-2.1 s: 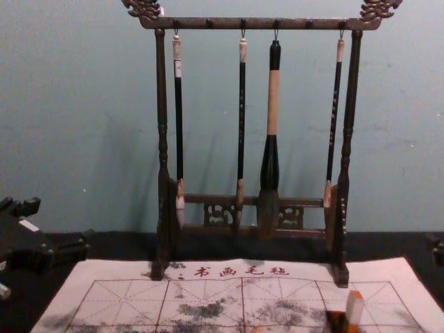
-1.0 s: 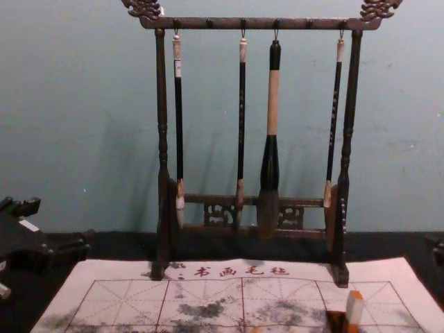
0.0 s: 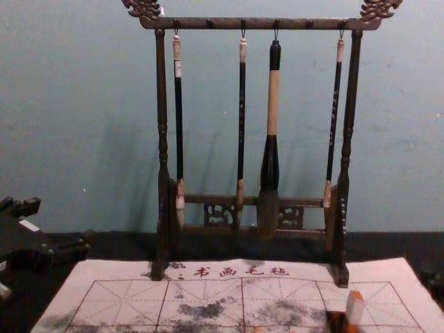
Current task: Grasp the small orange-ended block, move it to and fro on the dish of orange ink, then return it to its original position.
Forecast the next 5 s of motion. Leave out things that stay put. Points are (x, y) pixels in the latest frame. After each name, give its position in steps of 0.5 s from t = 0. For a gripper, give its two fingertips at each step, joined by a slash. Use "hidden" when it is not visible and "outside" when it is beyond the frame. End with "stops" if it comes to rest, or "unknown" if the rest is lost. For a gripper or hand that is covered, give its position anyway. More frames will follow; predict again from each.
orange-ended block: (352, 320) (352, 320) (352, 320) (352, 320) (352, 320) (353, 319) (353, 317) (353, 315) (333, 288) (307, 255) (284, 236)
right gripper: outside (387, 326)/(441, 316) (356, 320)/(412, 306) (330, 314)/(388, 297) (329, 312)/(383, 296) (335, 310)/(377, 297) (342, 306)/(372, 297) (349, 303)/(366, 297) (332, 276)/(347, 270) (310, 242)/(324, 235) (288, 223)/(302, 215)

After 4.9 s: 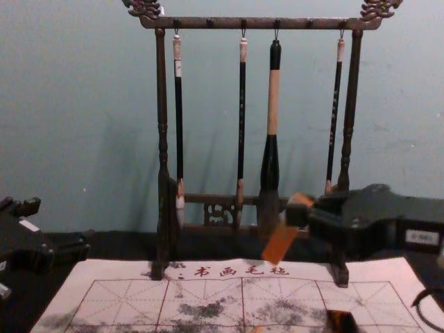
orange-ended block: (287, 229) (272, 263) (257, 297) (250, 314) (249, 319) (248, 325) (255, 322) (267, 328) (254, 330) (241, 331) (233, 332)
right gripper: (291, 216)/(305, 208) (274, 251)/(287, 240) (257, 286)/(268, 272) (249, 304)/(260, 288) (247, 310)/(258, 293) (246, 316)/(256, 298) (252, 312)/(262, 295) (266, 321)/(276, 302) (251, 325)/(262, 307) (236, 329)/(248, 312) (227, 331)/(239, 315)

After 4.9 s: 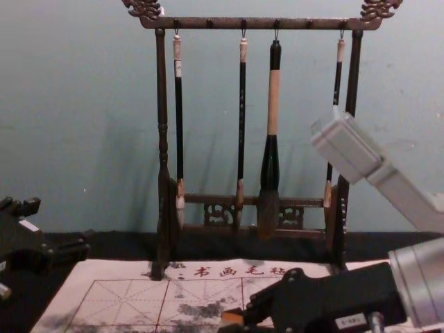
orange-ended block: (231, 332) (241, 330) (250, 329) (259, 327) (261, 332) (249, 332) (235, 332) (231, 328) (243, 325) (251, 328) (259, 331)
right gripper: (225, 332)/(237, 316) (235, 327)/(247, 310) (246, 322)/(257, 305) (256, 317)/(267, 299) (257, 329)/(268, 311) (244, 332)/(256, 317) (230, 330)/(242, 314) (225, 321)/(236, 302) (238, 316)/(249, 299) (246, 323)/(257, 307) (254, 330)/(265, 315)

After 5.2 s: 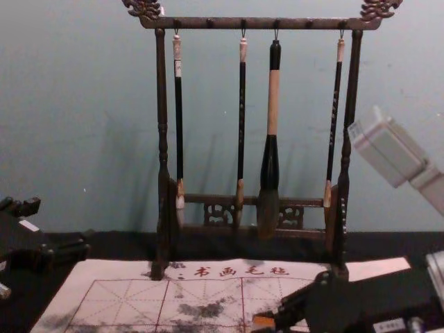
orange-ended block: (262, 332) (249, 331) (235, 330) (238, 327) (252, 312) (269, 253) (331, 207) (361, 249) (364, 275) (358, 287) (356, 294)
right gripper: (257, 332)/(268, 318) (244, 328)/(255, 313) (230, 324)/(241, 307) (232, 319)/(244, 301) (248, 301)/(259, 285) (268, 237)/(280, 226) (332, 187)/(346, 181) (360, 230)/(375, 223) (363, 258)/(378, 249) (357, 269)/(372, 261) (354, 276)/(370, 268)

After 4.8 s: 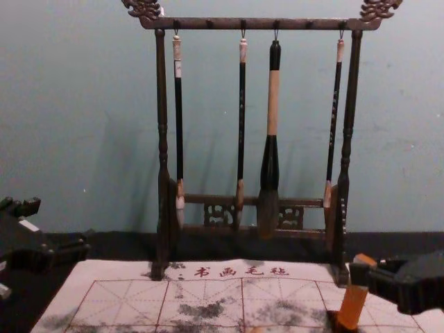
orange-ended block: (356, 292) (355, 297) (354, 304) (350, 314) (346, 325) (347, 322) (349, 320) stops
right gripper: (354, 274)/(370, 266) (354, 279)/(370, 271) (352, 287)/(368, 278) (347, 300)/(363, 291) (343, 314)/(358, 304) (339, 314)/(362, 303) (329, 314)/(367, 295) (330, 279)/(379, 254) (365, 198)/(419, 180) (385, 247)/(436, 232) (393, 265)/(443, 252)

